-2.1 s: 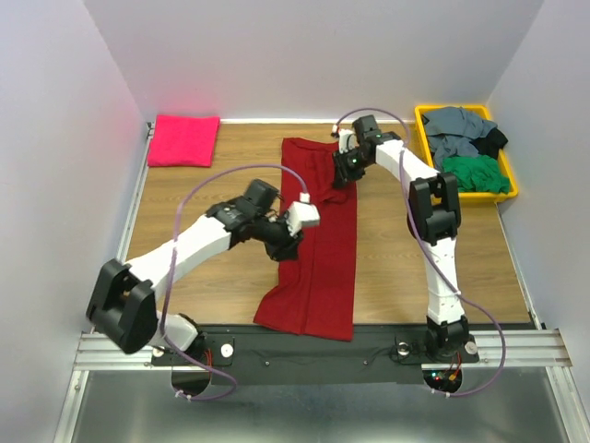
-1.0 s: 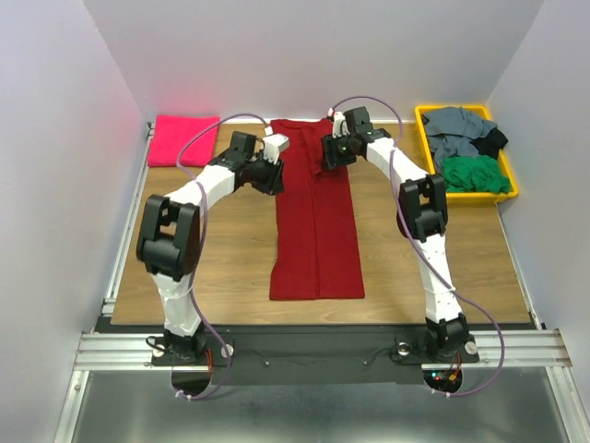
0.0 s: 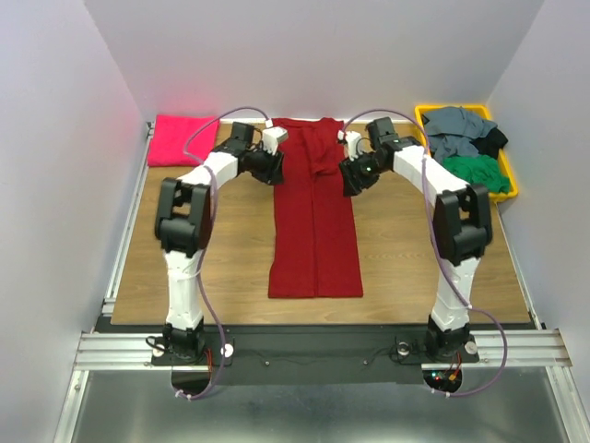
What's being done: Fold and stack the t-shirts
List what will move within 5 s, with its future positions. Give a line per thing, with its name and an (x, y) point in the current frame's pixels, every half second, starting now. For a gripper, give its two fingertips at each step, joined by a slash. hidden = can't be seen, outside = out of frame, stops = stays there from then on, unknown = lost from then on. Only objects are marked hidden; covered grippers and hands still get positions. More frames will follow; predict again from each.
dark red t-shirt: (314, 210) (314, 210) (314, 210) (314, 210) (314, 211) (313, 208) (313, 197) (312, 188) (311, 182) stops
robot's left gripper: (277, 177)/(285, 182) (274, 247)/(276, 268) (283, 280)/(281, 300) (282, 285)/(279, 301) (283, 293)/(283, 293) (284, 281)/(284, 281) (288, 240)/(288, 240) (287, 207)/(287, 207) (285, 186)/(285, 186) (275, 174)/(278, 182) (267, 191)/(276, 201)
robot's right gripper: (344, 196)/(353, 189) (365, 284)/(365, 266) (364, 302)/(361, 287) (355, 290)/(355, 289) (361, 291)/(361, 291) (359, 279)/(359, 279) (359, 237)/(359, 237) (355, 209)/(355, 209) (353, 192)/(353, 192) (353, 186)/(355, 180) (351, 189)/(359, 181)

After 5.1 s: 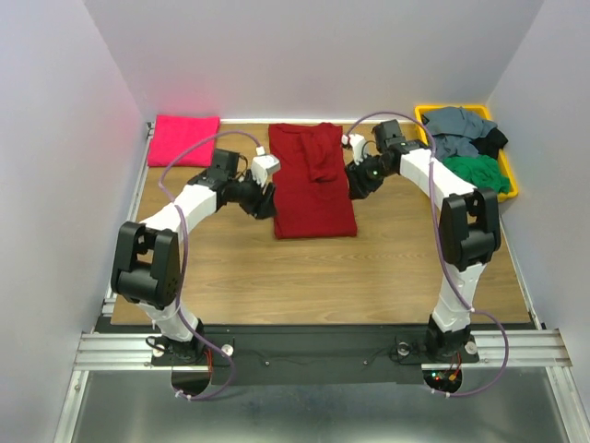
dark red t-shirt: (311, 182) (311, 182) (311, 182) (311, 185) (312, 194) (315, 202) (315, 203) (315, 203) (315, 203) (316, 210) (318, 225)
robot's left gripper: (268, 204)/(277, 213) (270, 233)/(278, 236) (275, 236)/(280, 238) (279, 238)/(279, 238) (267, 248)/(267, 248) (261, 253)/(265, 261) (276, 243)/(278, 265) (282, 250)/(282, 267) (280, 259)/(280, 260) (281, 262)/(281, 262) (284, 270)/(284, 270)
robot's right gripper: (350, 199)/(357, 192) (353, 228)/(360, 226) (352, 233)/(359, 232) (354, 236)/(354, 236) (363, 246)/(363, 246) (374, 265)/(378, 260) (363, 263)/(365, 250) (356, 270)/(356, 259) (357, 260)/(357, 260) (360, 256)/(360, 256) (366, 253)/(366, 253)

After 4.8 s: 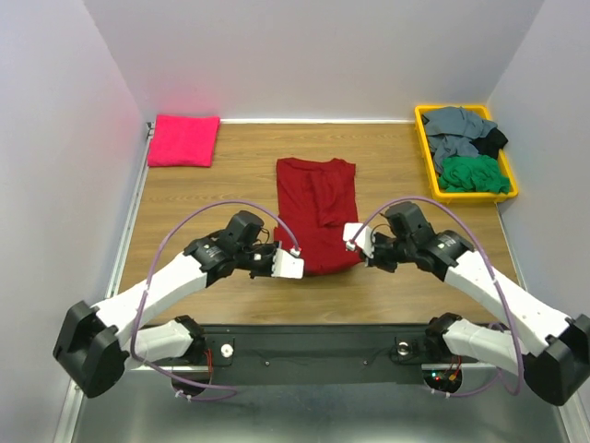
dark red t-shirt: (317, 217) (319, 236) (319, 235) (315, 251) (315, 252) (316, 264) (316, 276) (316, 276) (316, 276) (316, 269) (316, 262)
robot's left gripper: (283, 265)/(283, 265) (282, 240)/(282, 240) (285, 225)/(285, 225) (279, 245)/(279, 245) (289, 225)/(290, 239) (314, 240)/(314, 251) (319, 267)/(318, 278) (321, 256)/(320, 269) (317, 269)/(317, 269) (321, 237)/(321, 237) (320, 231)/(320, 231)
robot's right gripper: (364, 260)/(364, 260) (365, 242)/(365, 242) (359, 230)/(359, 230) (354, 246)/(354, 246) (337, 209)/(342, 200) (320, 220)/(325, 217) (331, 247)/(336, 242) (323, 228)/(330, 222) (317, 236)/(320, 234) (316, 239)/(317, 238) (318, 233)/(319, 231)

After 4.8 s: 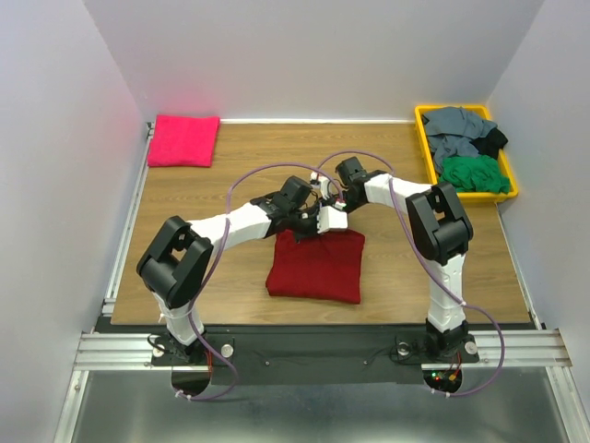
dark red t-shirt: (316, 264) (316, 258) (316, 255) (316, 254) (316, 253) (316, 253) (315, 251) (315, 245) (317, 237) (316, 229) (316, 229)
robot's left gripper: (319, 233)/(319, 233) (319, 221)/(319, 221) (320, 220)/(320, 220) (304, 199)/(307, 209) (286, 209)/(291, 216) (286, 213)/(293, 217) (288, 216)/(290, 217) (282, 203)/(282, 203) (277, 209)/(277, 209) (268, 193)/(275, 197) (301, 239)/(305, 241)
robot's right gripper: (317, 238)/(319, 237) (316, 234)/(316, 234) (319, 227)/(321, 226) (364, 194)/(372, 190) (356, 215)/(364, 213) (354, 224)/(362, 223) (354, 228)/(356, 228) (360, 218)/(360, 218) (361, 216)/(361, 216) (354, 197)/(366, 196) (346, 234)/(349, 233)

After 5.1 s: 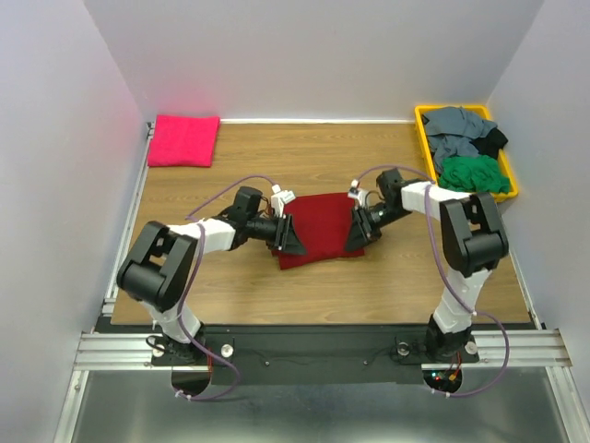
dark red t-shirt: (316, 229) (313, 212) (312, 213) (309, 214) (318, 213) (325, 211) (322, 210) (320, 212) (318, 213) stops
robot's left gripper: (302, 250)/(306, 251) (282, 231)/(286, 232) (288, 195)/(293, 197) (287, 196)/(293, 195) (233, 145)/(255, 152) (185, 162)/(209, 157) (191, 189)/(212, 180) (245, 226)/(261, 213) (268, 236)/(283, 220) (282, 221)/(292, 210) (286, 208)/(289, 206)
robot's right gripper: (345, 249)/(347, 249) (346, 256)/(349, 256) (327, 211)/(332, 211) (319, 225)/(325, 226) (328, 216)/(339, 209) (295, 253)/(302, 241) (299, 245)/(299, 245) (292, 243)/(292, 243) (287, 233)/(287, 233) (284, 234)/(284, 234) (280, 230)/(280, 230)

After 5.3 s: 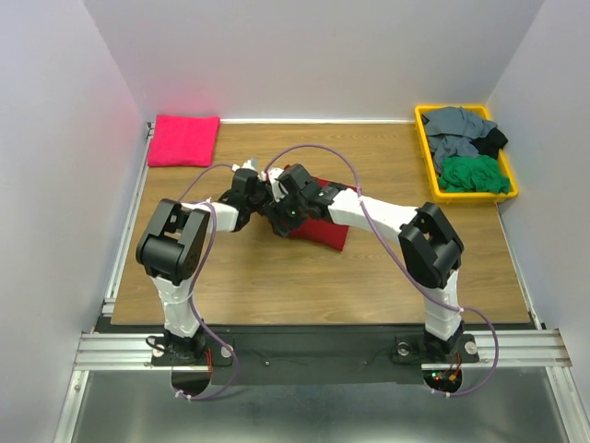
dark red t-shirt: (312, 209) (259, 162) (233, 135) (224, 130) (209, 130) (194, 131) (187, 139) stops
robot's left gripper: (285, 201)/(286, 201) (239, 141)/(241, 141) (216, 111)/(218, 111) (213, 98)/(215, 99) (195, 99)/(197, 99) (171, 115)/(172, 115) (154, 134)/(162, 135) (129, 125)/(145, 128) (138, 107)/(146, 108) (145, 136)/(152, 137) (127, 131)/(153, 134)
robot's right gripper: (275, 231)/(289, 219) (319, 211)/(342, 199) (320, 214)/(343, 200) (321, 214)/(343, 200) (320, 214)/(343, 201) (321, 215)/(343, 202) (322, 218)/(344, 204) (324, 223)/(346, 209) (325, 228)/(347, 213) stops

